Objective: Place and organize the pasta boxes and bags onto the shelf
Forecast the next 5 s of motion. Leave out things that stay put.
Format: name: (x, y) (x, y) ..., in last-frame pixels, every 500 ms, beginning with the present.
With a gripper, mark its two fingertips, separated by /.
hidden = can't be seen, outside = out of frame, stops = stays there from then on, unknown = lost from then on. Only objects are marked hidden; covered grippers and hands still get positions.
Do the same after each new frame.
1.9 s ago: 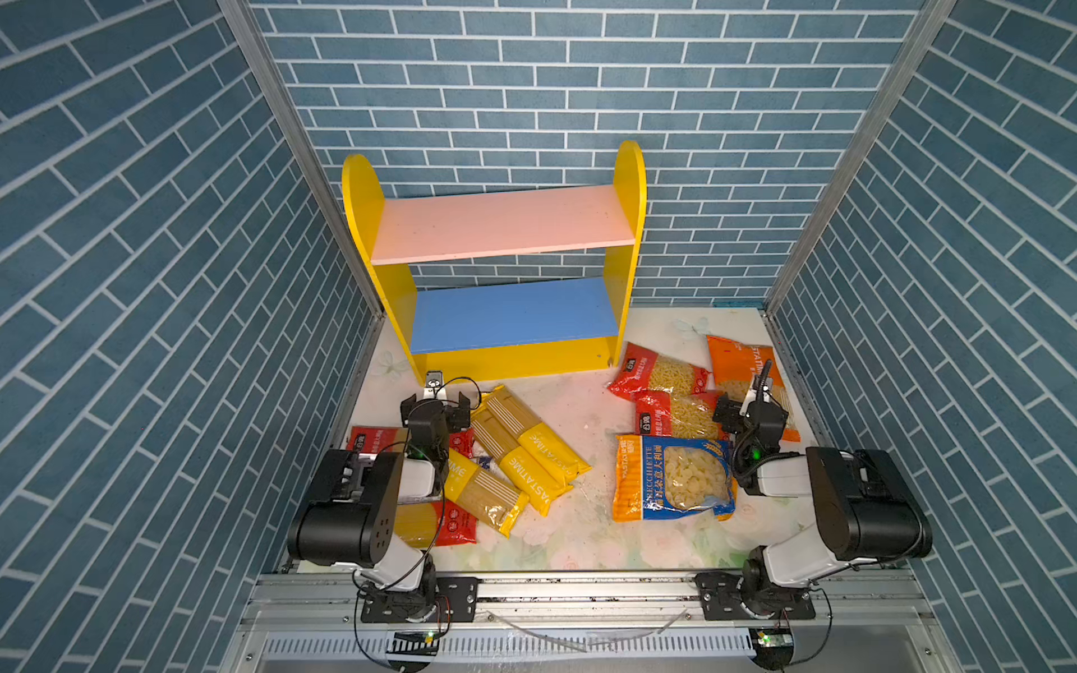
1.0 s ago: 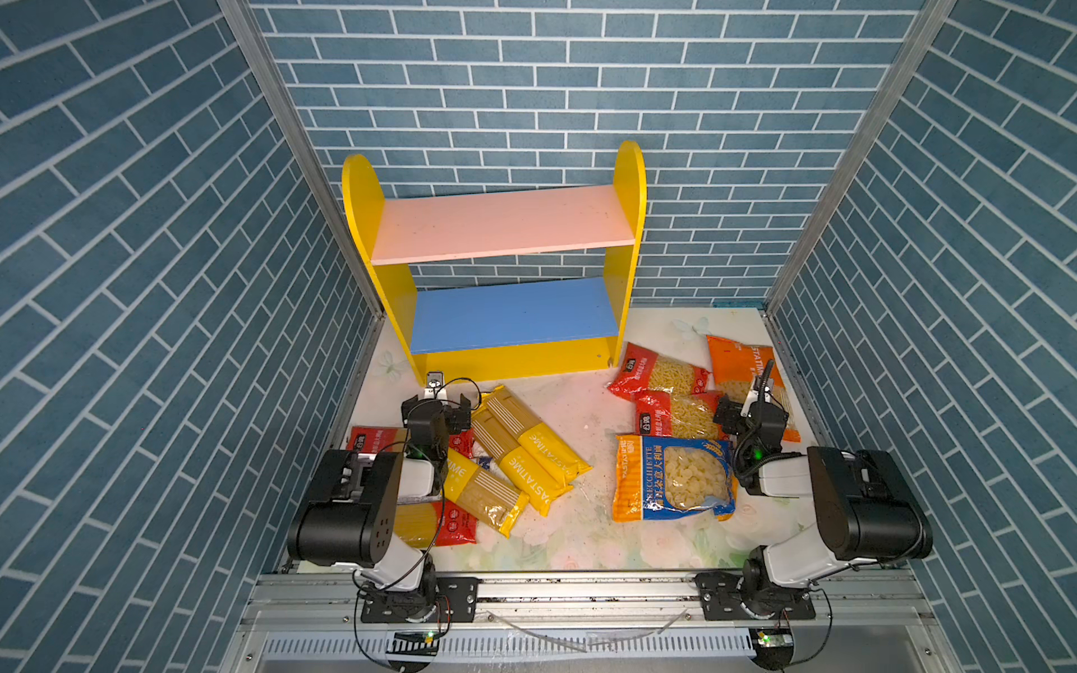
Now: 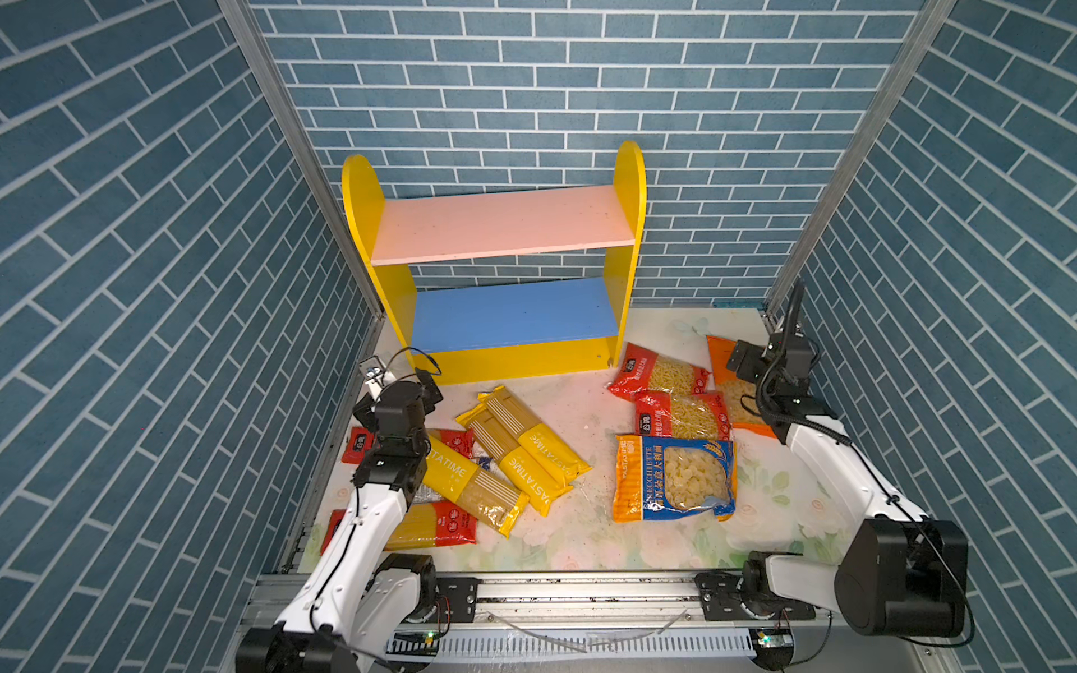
yellow spaghetti bag: (537, 434) (537, 434) (537, 434) (537, 434) (537, 434) (537, 434) (531, 433) (532, 430) (538, 423) (536, 405) (534, 399)
robot's left gripper: (373, 393)/(417, 371) (404, 413)/(435, 395) (498, 437)/(530, 430) (510, 454)/(532, 447) (505, 443)/(520, 436) (509, 441)/(523, 434) (514, 446)/(522, 441) (499, 436)/(507, 431) (482, 424)/(501, 412) (491, 407)/(512, 387) (503, 393)/(522, 376)
robot's right gripper: (741, 348)/(785, 362) (661, 380)/(689, 391) (579, 420)/(600, 422) (555, 433)/(573, 436) (531, 430)/(548, 436) (542, 429)/(560, 437) (529, 437)/(545, 441) (534, 436)/(536, 437) (546, 427)/(548, 428) (547, 410)/(549, 411) (542, 413)/(544, 413)

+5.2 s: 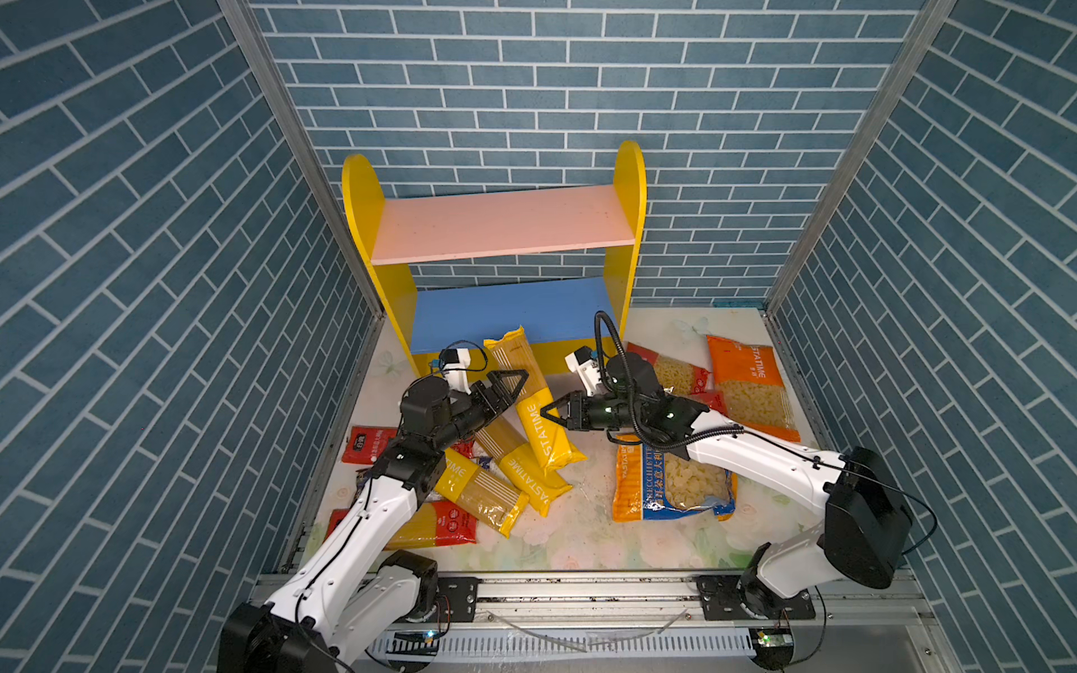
yellow spaghetti bag: (533, 399) (542, 379) (524, 363) (523, 336) (515, 299) (490, 251) (486, 244) (482, 235) (474, 221) stops
robot's left gripper: (509, 390)/(527, 374) (485, 384)/(505, 366) (514, 358)/(525, 346) (520, 323)/(524, 318) (511, 281)/(513, 277) (485, 232)/(487, 228) (462, 239)/(467, 224) (442, 264)/(452, 236) (439, 286)/(449, 254) (459, 276)/(471, 248) (464, 260)/(467, 252)
robot's right gripper: (541, 412)/(543, 413) (548, 391)/(549, 391) (532, 382)/(534, 382) (532, 356)/(534, 356) (537, 332)/(553, 332) (517, 310)/(522, 313) (501, 294)/(503, 296) (495, 258)/(496, 261) (465, 252)/(467, 256) (472, 272)/(482, 288) (546, 331)/(558, 341)

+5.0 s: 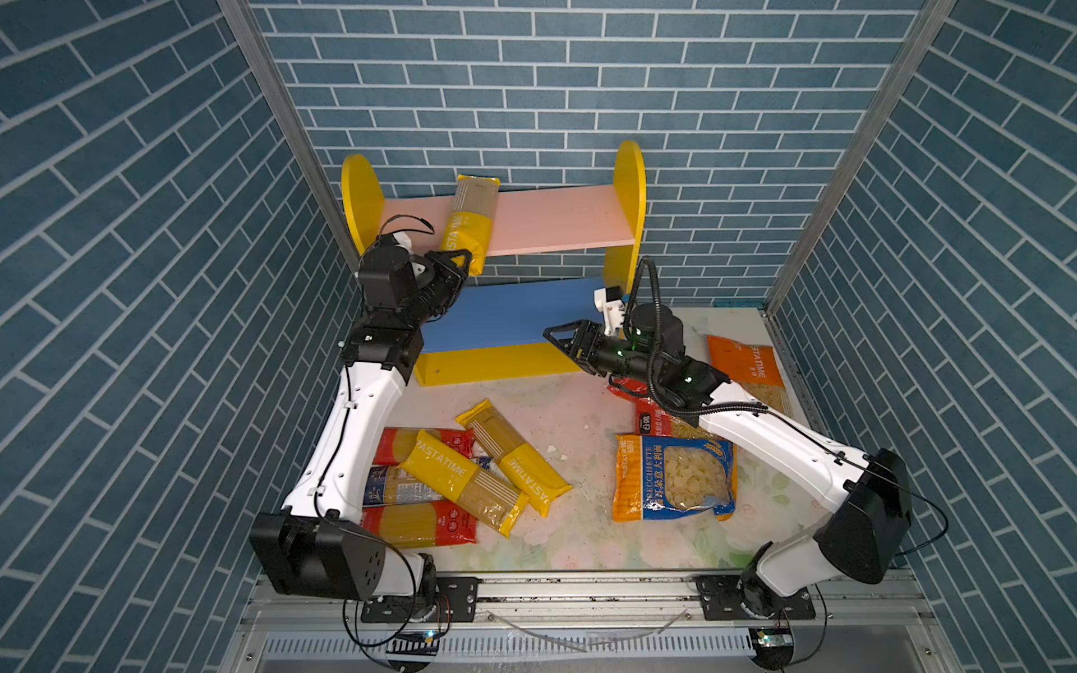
yellow spaghetti bag: (469, 224) (402, 227) stops
yellow spaghetti bag: (513, 458) (513, 458) (513, 458) (513, 458) (513, 458) (513, 458) (516, 457) (521, 455) (535, 426) (538, 394) (535, 382)
robot's left gripper: (464, 260)/(467, 252) (406, 257)/(408, 248) (395, 253)/(397, 245) (379, 277)/(386, 243) (365, 319)/(387, 287) (405, 430)/(434, 404) (474, 467)/(505, 452) (474, 454)/(506, 438) (476, 408)/(504, 387) (513, 392)/(528, 373) (528, 370)/(539, 354)
robot's right gripper: (546, 331)/(558, 341) (582, 365)/(596, 373) (592, 377)/(606, 384) (582, 377)/(597, 384) (536, 413)/(552, 412) (533, 458)/(549, 453) (523, 463)/(537, 461) (519, 464)/(521, 464) (546, 437)/(547, 438) (543, 402)/(545, 402) (538, 391)/(539, 391)

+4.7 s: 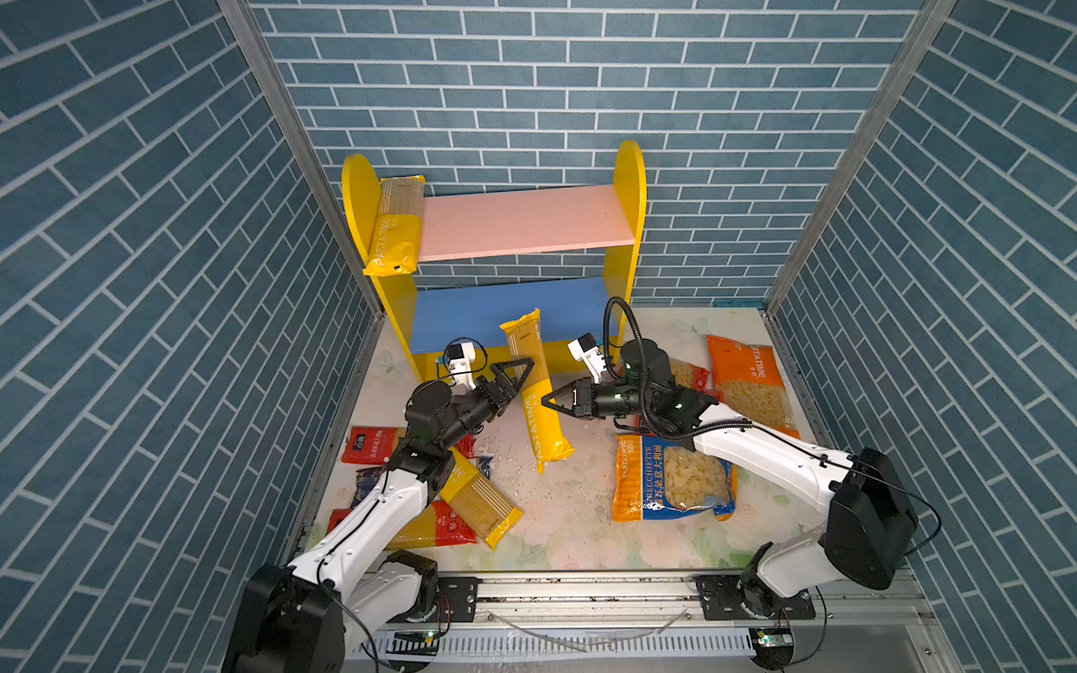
yellow spaghetti bag: (537, 389) (534, 378) (532, 368) (528, 338) (507, 289) (485, 266) (501, 233) (490, 225) (473, 224) (472, 225) (464, 226)
robot's left gripper: (520, 380)/(532, 363) (531, 361)/(539, 348) (531, 346)/(532, 341) (532, 314)/(535, 310) (508, 264)/(511, 259) (480, 241)/(490, 224) (465, 263)/(481, 237) (438, 297)/(461, 269) (455, 288)/(476, 259) (473, 277)/(486, 257) (457, 266)/(460, 261)
robot's right gripper: (542, 401)/(543, 401) (536, 389)/(537, 390) (540, 380)/(540, 380) (543, 373)/(550, 373) (531, 349)/(538, 349) (510, 308)/(512, 309) (513, 270)/(514, 274) (484, 249)/(485, 254) (488, 269)/(495, 284) (560, 303)/(567, 315) (565, 322)/(572, 332)

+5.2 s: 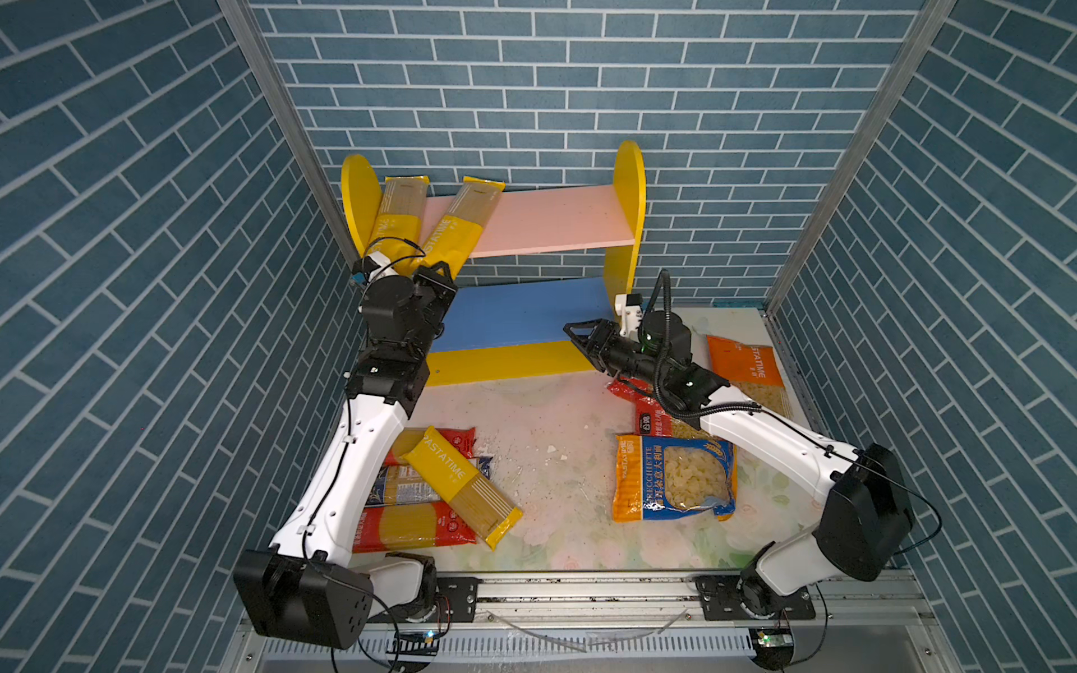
robot's left gripper: (443, 266)/(444, 264) (435, 269)/(436, 268) (422, 273)/(422, 272) (419, 274)/(432, 252) (399, 287)/(427, 252) (424, 273)/(436, 252) (426, 261)/(429, 252) (431, 260)/(434, 252) (424, 278)/(442, 239) (409, 357)/(444, 329) (422, 444)/(459, 419)
robot's right gripper: (565, 327)/(572, 337) (564, 331)/(571, 340) (564, 337)/(571, 346) (564, 339)/(571, 348) (561, 342)/(569, 350) (559, 348)/(567, 356) (553, 354)/(562, 361) (553, 355)/(561, 362) (550, 357)/(559, 364) (520, 419)/(532, 418) (503, 489)/(517, 483)

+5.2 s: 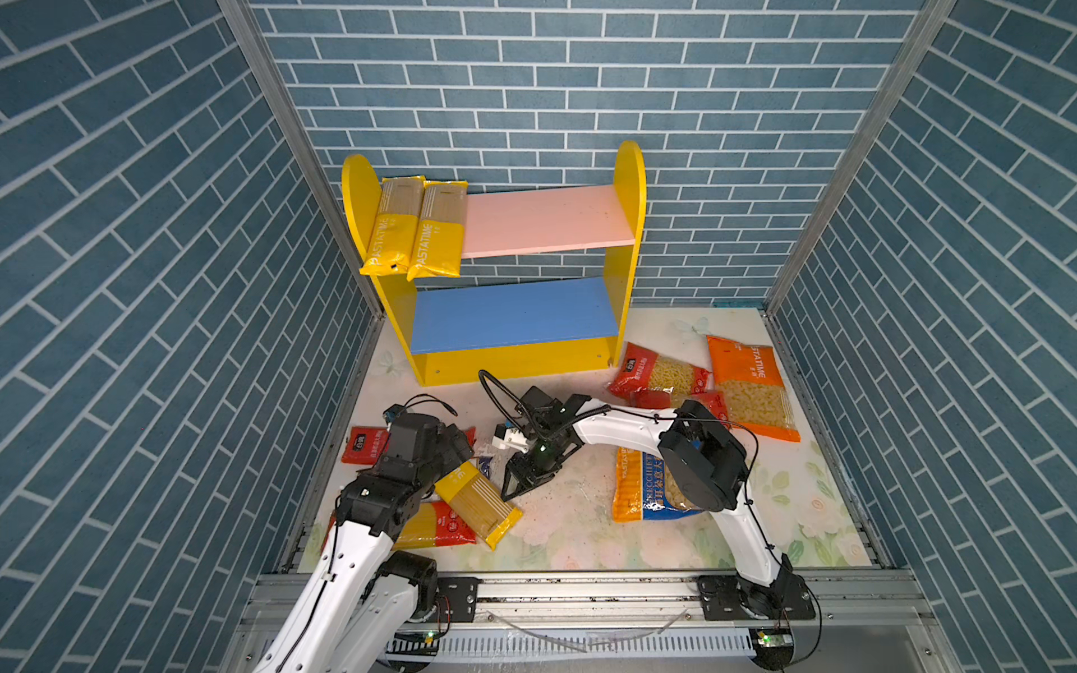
yellow spaghetti bag: (463, 486) (471, 488) (507, 466) (531, 449) (538, 445) (545, 441) (552, 436) (562, 424) (552, 368) (530, 328) (533, 305)
robot's left gripper: (428, 461)/(464, 436) (425, 463)/(461, 437) (430, 435)/(468, 413) (482, 457)/(519, 443) (511, 463)/(534, 454) (530, 464)/(545, 458) (516, 448)/(539, 438) (510, 410)/(537, 398) (519, 375)/(540, 363) (530, 319)/(542, 311) (534, 291)/(537, 288)
robot's right gripper: (503, 501)/(517, 495) (485, 508)/(492, 505) (521, 487)/(525, 485) (568, 469)/(573, 469) (563, 457)/(575, 461) (552, 453)/(554, 454) (562, 450)/(564, 451) (568, 435)/(570, 435) (561, 387)/(562, 387) (544, 348)/(545, 347) (548, 326)/(549, 326)

